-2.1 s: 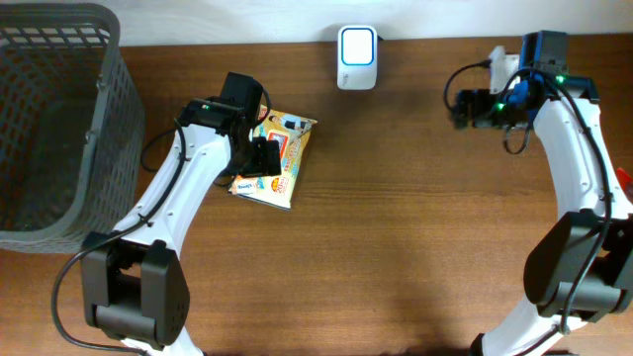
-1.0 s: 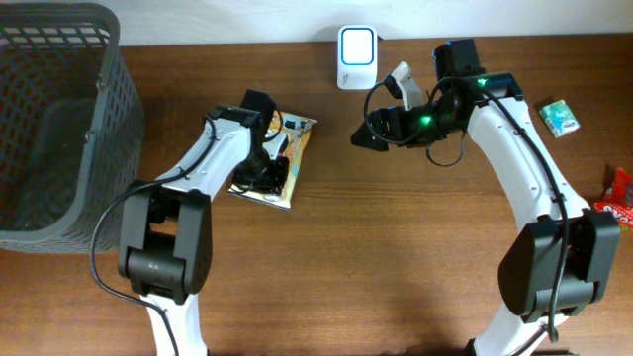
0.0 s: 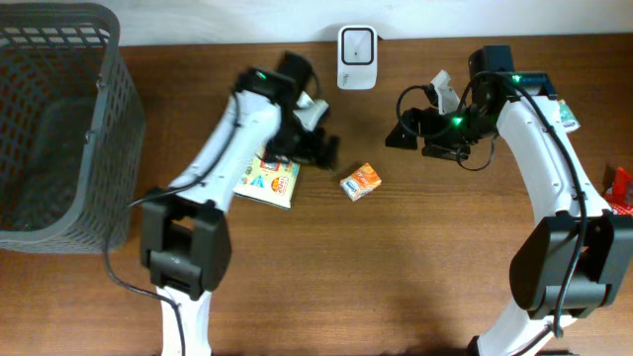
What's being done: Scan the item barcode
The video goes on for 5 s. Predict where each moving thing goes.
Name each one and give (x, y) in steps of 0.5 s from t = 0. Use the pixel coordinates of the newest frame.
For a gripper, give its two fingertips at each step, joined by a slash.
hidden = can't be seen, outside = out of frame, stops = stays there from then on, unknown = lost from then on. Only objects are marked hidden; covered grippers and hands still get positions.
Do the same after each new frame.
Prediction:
small orange tissue pack: (360, 182) (360, 182) (358, 185) (352, 190) (349, 192) (350, 193) (351, 196) (342, 181) (304, 180) (323, 207) (330, 214)
robot's left gripper: (290, 161)/(332, 166) (257, 169)/(293, 172) (252, 174)/(288, 177) (252, 174)/(289, 177) (284, 198)/(312, 198) (325, 198)/(358, 197) (341, 200)/(348, 200) (337, 188)/(339, 188) (274, 177)/(275, 177) (306, 201)/(332, 218) (286, 165)/(331, 171)
robot's right gripper: (388, 143)/(422, 152) (355, 162)/(389, 165) (371, 160)/(381, 160) (370, 210)/(378, 210) (357, 176)/(374, 175) (410, 164)/(430, 172) (412, 165)/(432, 172) (413, 168)/(434, 175) (415, 172)/(436, 178) (415, 174)/(436, 181) (415, 177)/(437, 185)

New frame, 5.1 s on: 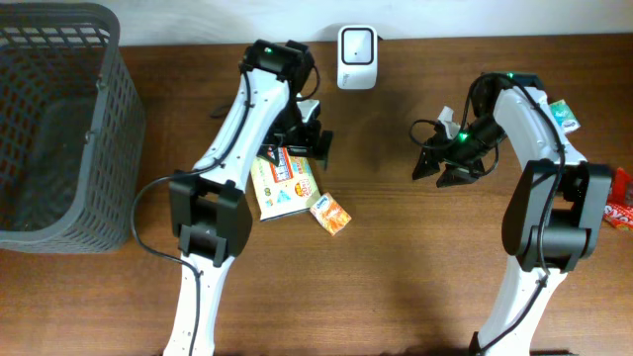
small orange tissue pack: (330, 214) (330, 214) (330, 214) (331, 212) (318, 188) hidden (350, 148) hidden (347, 150) stops
robot's left gripper: (282, 165)/(326, 168) (271, 208)/(316, 211) (315, 223)/(350, 218) (318, 207)/(340, 203) (328, 207)/(329, 207) (314, 126)/(317, 126) (327, 143)/(347, 154) (335, 133)/(358, 148) (258, 121)/(294, 125) (283, 117)/(305, 117) (322, 129)/(324, 129)
robot's right gripper: (415, 178)/(437, 185) (415, 177)/(436, 184) (415, 176)/(436, 183) (415, 176)/(436, 183) (415, 176)/(436, 184) (415, 177)/(437, 184) (417, 180)/(440, 188) (434, 178)/(455, 189) (390, 156)/(390, 156) (359, 158)/(359, 158) (365, 160)/(365, 160)

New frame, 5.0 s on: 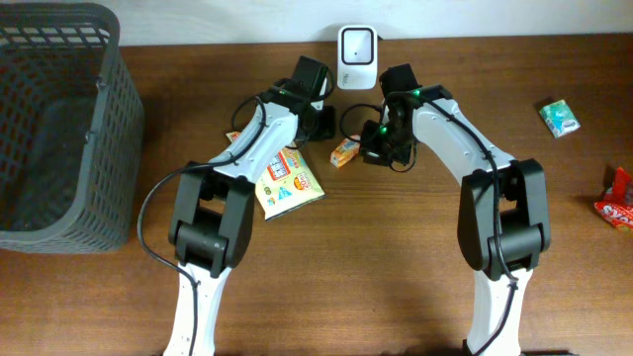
robot's left gripper: (322, 129)/(324, 129) (331, 135)/(331, 135) (339, 145)/(339, 145) (321, 152)/(321, 152) (250, 128)/(296, 124) (205, 120)/(255, 112) (269, 145)/(315, 148) (297, 164)/(337, 177) (240, 152)/(282, 154) (303, 152)/(339, 161) (333, 151)/(360, 161)
robot's right gripper: (365, 160)/(365, 160) (361, 160)/(361, 160) (349, 152)/(349, 153) (370, 158)/(370, 158) (383, 146)/(420, 160) (354, 156)/(392, 163) (390, 144)/(427, 159) (421, 138)/(456, 158) stops

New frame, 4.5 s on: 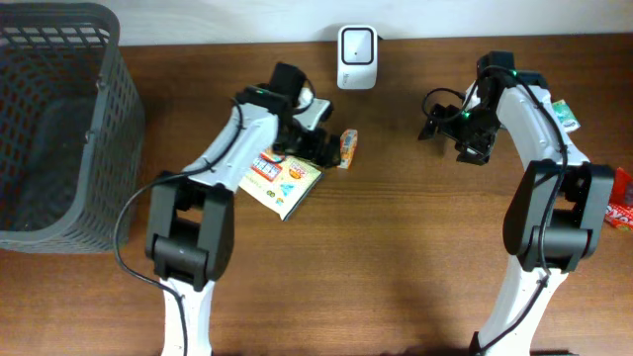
small orange tissue pack: (347, 148) (350, 149) (348, 144) (338, 130) (332, 121) (329, 115) (327, 110) (325, 110) hidden hidden hidden
large yellow wipes packet: (264, 171) (264, 171) (264, 171) (264, 171) (264, 171) (264, 171) (264, 171) (264, 172) (262, 175) (260, 178) (255, 185)
robot's left gripper: (303, 152)/(339, 161) (333, 151)/(360, 161) (347, 155)/(349, 156) (347, 141)/(349, 140) (332, 121)/(333, 118) (334, 118)/(334, 116) (328, 116)/(328, 113) (327, 117)/(328, 111) (311, 136)/(329, 106) (282, 158)/(319, 144) (272, 164)/(313, 157)
robot's right gripper: (421, 138)/(456, 158) (421, 138)/(456, 158) (421, 138)/(456, 158) (423, 141)/(460, 154) (372, 106)/(389, 128) (329, 97)/(338, 120) (332, 101)/(338, 115) (335, 108)/(335, 109) (358, 102)/(358, 102) (418, 61)/(419, 62) (393, 30)/(394, 30)

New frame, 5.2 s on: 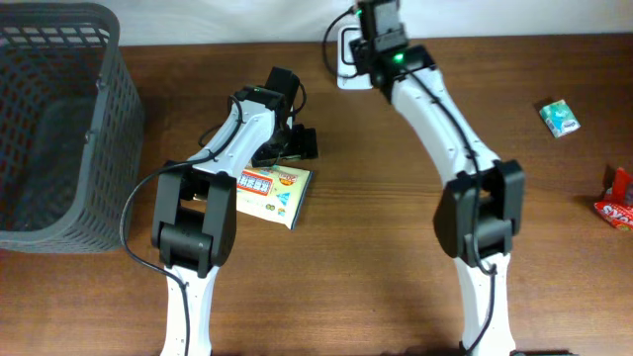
robot's left gripper: (271, 163)/(312, 157) (271, 163)/(311, 157) (270, 164)/(311, 158) (270, 164)/(311, 158) (270, 164)/(312, 158) (270, 164)/(312, 158) (270, 164)/(312, 158) (270, 164)/(312, 158) (278, 165)/(319, 160) (271, 158)/(315, 158) (219, 165)/(269, 158)
robot's right gripper: (373, 41)/(373, 41) (367, 38)/(367, 37) (359, 49)/(359, 48) (364, 45)/(364, 45) (364, 35)/(364, 34) (366, 34)/(366, 34) (438, 36)/(439, 36) (540, 107)/(543, 107) (564, 112)/(617, 126) (531, 74)/(573, 100) (522, 72)/(560, 99)

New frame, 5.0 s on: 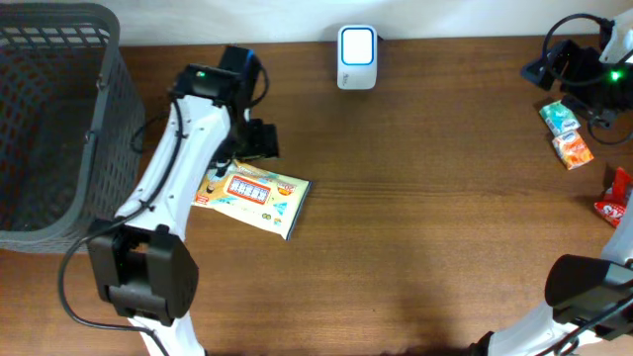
large yellow wipes packet: (251, 197) (251, 197) (277, 199) (300, 208) (302, 211) (304, 210) (316, 207) (329, 203) (337, 201) stops
robot's left gripper: (219, 165)/(269, 158) (230, 201)/(274, 191) (273, 208)/(314, 218) (315, 222)/(347, 250) (251, 213)/(298, 215) (267, 237)/(311, 227) (279, 190)/(321, 183) (329, 181)/(360, 189) (283, 158)/(325, 171) (225, 156)/(278, 160) (229, 160)/(281, 164)
robot's right gripper: (522, 72)/(560, 99) (522, 73)/(560, 100) (522, 73)/(560, 100) (522, 73)/(560, 100) (522, 73)/(560, 100) (522, 73)/(560, 100) (522, 73)/(560, 100) (522, 73)/(560, 100) (522, 73)/(560, 100) (522, 73)/(560, 100) (464, 103)/(501, 125)

